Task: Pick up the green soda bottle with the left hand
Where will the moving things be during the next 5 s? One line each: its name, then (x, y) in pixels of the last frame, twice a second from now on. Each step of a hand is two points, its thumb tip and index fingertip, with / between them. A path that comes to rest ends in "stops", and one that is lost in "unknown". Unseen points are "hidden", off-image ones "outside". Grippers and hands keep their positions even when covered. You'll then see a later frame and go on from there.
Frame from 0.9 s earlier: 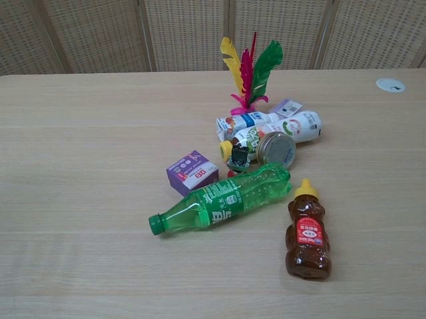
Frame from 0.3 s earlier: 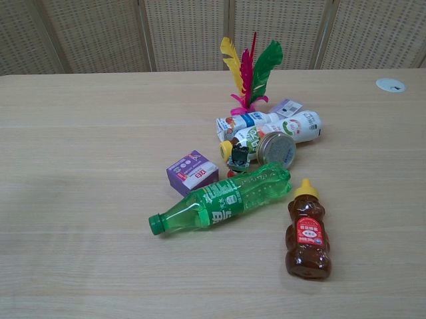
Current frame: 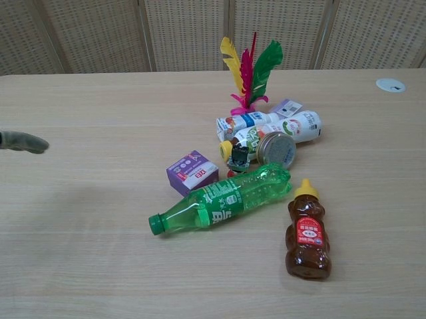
green soda bottle: (225, 199) (225, 199) (231, 195) (238, 188) (239, 189) (239, 189) (239, 189) (239, 189) (239, 189) (241, 189) (243, 196)
small purple box: (192, 174) (192, 174) (202, 169) (202, 165) (203, 165) (201, 157) (196, 151) (190, 148) stops
left robot hand: (0, 216)/(48, 146) (85, 241)/(136, 180) (157, 218)/(184, 173) (162, 159)/(177, 110) (163, 205)/(195, 146) (178, 210)/(204, 152) (183, 199)/(204, 142) (187, 201)/(208, 140) (210, 227)/(232, 163) (236, 226)/(251, 164) (235, 221)/(253, 172)

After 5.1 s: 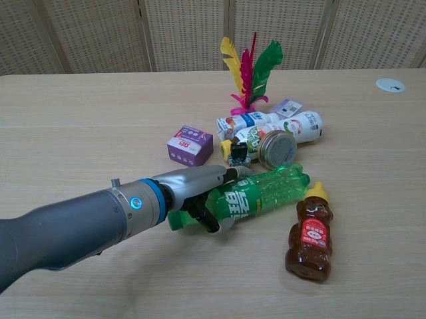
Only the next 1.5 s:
green soda bottle: (243, 198) (239, 188) (213, 99) (11, 4)
left robot hand: (233, 220)/(252, 173) (232, 204)/(250, 163) (200, 116)/(220, 74) outside

